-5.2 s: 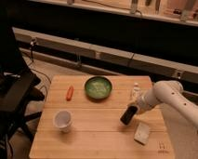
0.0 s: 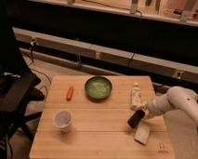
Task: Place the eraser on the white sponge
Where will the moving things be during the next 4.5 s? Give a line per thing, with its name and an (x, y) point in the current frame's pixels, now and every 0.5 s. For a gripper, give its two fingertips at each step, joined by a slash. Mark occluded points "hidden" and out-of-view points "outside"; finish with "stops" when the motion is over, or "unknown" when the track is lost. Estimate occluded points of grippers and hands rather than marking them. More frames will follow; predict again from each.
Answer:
black eraser: (136, 118) (137, 119) (137, 119) (138, 119) (138, 119) (139, 120) (142, 123) (144, 125) (143, 126) (142, 126)
robot's right gripper: (141, 115)/(140, 114) (141, 115)/(141, 114) (142, 115)/(141, 114) (142, 115)/(142, 114) (143, 115)/(142, 114) (143, 116)/(142, 114) (147, 119)/(146, 118) (152, 126)/(146, 118) (155, 132)/(144, 117) (151, 126)/(146, 120)

